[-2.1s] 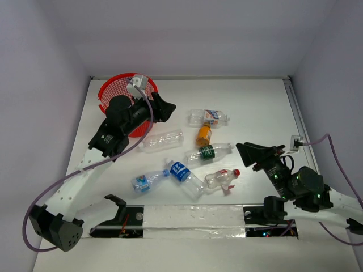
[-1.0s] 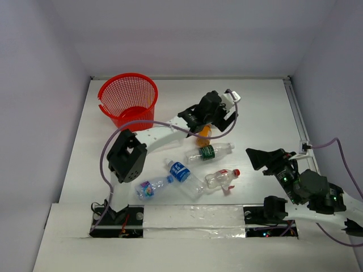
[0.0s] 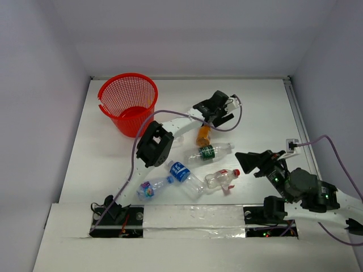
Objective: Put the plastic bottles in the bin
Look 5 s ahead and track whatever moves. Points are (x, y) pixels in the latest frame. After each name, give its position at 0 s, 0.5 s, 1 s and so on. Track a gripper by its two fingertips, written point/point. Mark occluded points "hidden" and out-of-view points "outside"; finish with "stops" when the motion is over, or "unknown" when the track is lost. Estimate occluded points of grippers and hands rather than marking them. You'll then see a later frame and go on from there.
clear bottle with white, blue and orange label: (208, 117) hidden hidden (131, 65) (130, 90) (130, 95) (138, 99) (137, 107) (138, 109) (139, 106) (137, 103)
small orange bottle: (204, 135) (204, 135) (204, 135) (204, 135) (204, 135) (204, 135) (204, 132) (201, 120) (168, 83) (128, 87) (128, 118)
bluish bottle with blue cap: (153, 188) (152, 186) (152, 184) (150, 181) (149, 179) (150, 180) (151, 182) (151, 182) (149, 180) stops
left gripper: (226, 108)/(234, 116) (220, 89)/(229, 96) (194, 70)/(206, 75) (128, 50)/(145, 49) (118, 70)/(133, 70) (114, 75)/(130, 74) (103, 74)/(125, 70) (109, 81)/(131, 78) (108, 117)/(125, 116) (101, 122)/(118, 121) (97, 124)/(114, 121)
right gripper: (235, 154)/(239, 152) (227, 155)/(233, 153) (217, 154)/(225, 151) (200, 151)/(212, 142) (198, 134)/(212, 134) (195, 136)/(210, 137) (195, 133)/(209, 134) (195, 121)/(208, 123) (162, 83)/(175, 92) (122, 85)/(136, 94) (150, 111)/(165, 122)

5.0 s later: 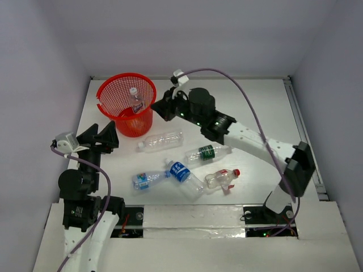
bluish bottle with blue cap: (149, 180) (150, 181) (150, 182) (146, 179) (138, 146) (138, 126) (139, 116) (139, 110) stops
left gripper: (96, 124)/(113, 121) (98, 124)/(114, 121) (97, 125)/(113, 122) (97, 125)/(113, 122) (96, 125)/(113, 122) (105, 124)/(118, 122) (114, 124)/(124, 122) (135, 128)/(144, 130) (167, 147)/(182, 159) (163, 151)/(179, 158) (159, 155)/(173, 153)
right gripper: (151, 106)/(166, 117) (142, 165)/(159, 171) (132, 185)/(154, 193) (129, 178)/(148, 186) (130, 151)/(146, 160) (129, 124)/(144, 134) (126, 105)/(139, 117) (141, 98)/(154, 113) (186, 121)/(197, 138) (194, 135)/(206, 150) (193, 142)/(205, 156)

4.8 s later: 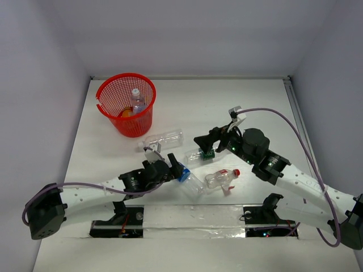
clear bottle with dark blue label: (186, 178) (187, 177) (178, 165) (164, 142) (143, 121) (123, 100) (111, 90) (115, 94) (119, 98) stops
left gripper: (156, 154)/(171, 154) (163, 156)/(174, 152) (158, 143)/(173, 147) (145, 122)/(165, 128) (127, 105)/(142, 104) (108, 87)/(118, 80) (98, 80)/(107, 70) (114, 100)/(126, 96) (131, 119)/(145, 121) (133, 132)/(148, 136) (133, 136)/(146, 143)
right gripper: (194, 139)/(205, 154) (192, 146)/(205, 159) (194, 146)/(207, 160) (196, 148)/(210, 162) (197, 149)/(212, 164) (197, 151)/(213, 166) (199, 154)/(215, 168) (206, 158)/(223, 169) (212, 162)/(230, 171) (215, 165)/(232, 173) (215, 169)/(232, 176)

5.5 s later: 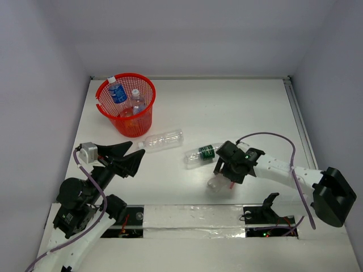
clear bottle with red cap: (224, 178) (190, 124) (146, 81) (127, 97) (116, 112) (114, 113) (113, 113) (113, 113) (113, 113) (113, 113) hidden
clear bottle with green label: (209, 152) (209, 152) (209, 152) (209, 152) (209, 152) (209, 152) (209, 152) (209, 153) (209, 150) (175, 109) (127, 88)
left gripper: (132, 142)/(145, 150) (122, 141)/(136, 145) (114, 140)/(129, 142) (112, 139)/(126, 140) (132, 132)/(143, 135) (169, 135)/(183, 138) (209, 135)/(223, 143) (229, 138)/(238, 149) (231, 136)/(240, 145) (176, 90)/(192, 93) (116, 64)/(131, 65)
right gripper: (215, 173)/(231, 180) (182, 121)/(198, 129) (141, 84)/(154, 90) (115, 84)/(124, 96) (125, 89)/(134, 103) (198, 99)/(203, 103) (241, 111)/(245, 110) (247, 118)/(251, 117) (248, 124)/(252, 122) (237, 124)/(245, 124) (198, 136)/(207, 145)

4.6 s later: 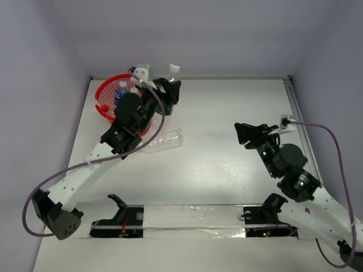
clear bottle with green label: (166, 99) (117, 85) (119, 90) (121, 96) (123, 99) stops
clear unlabeled bottle with white cap: (162, 141) (162, 141) (162, 141) (162, 141) (162, 141) (160, 145) (157, 149) (149, 154) (128, 82) (129, 74) (133, 85)
left gripper: (162, 79)/(180, 82) (104, 61)/(119, 61) (100, 68)/(115, 67) (96, 78)/(112, 74) (98, 74)/(115, 68) (96, 82)/(114, 72) (102, 106)/(120, 102) (82, 116)/(104, 117) (96, 126)/(116, 125) (91, 130)/(111, 129) (91, 130)/(111, 129)
right gripper: (235, 124)/(243, 124) (189, 139)/(199, 150) (172, 138)/(183, 148) (157, 134)/(169, 143) (151, 137)/(167, 148) (149, 140)/(166, 153) (149, 146)/(164, 159) (151, 165)/(168, 169) (124, 95)/(140, 110) (122, 81)/(133, 94) (128, 92)/(138, 104)

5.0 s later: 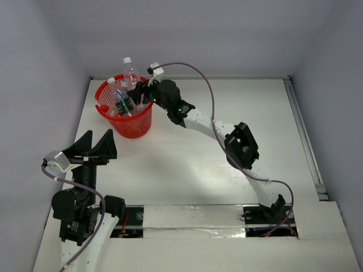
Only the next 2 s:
clear unlabeled bottle with white cap: (133, 85) (130, 93) stops
left gripper: (91, 130)/(111, 129) (91, 130)/(111, 129) (93, 129)/(113, 128) (95, 128)/(116, 127) (104, 125)/(124, 123)
right gripper: (128, 92)/(138, 104) (125, 95)/(135, 107) (151, 94)/(159, 100) (181, 92)/(186, 92) (238, 109)/(250, 105)

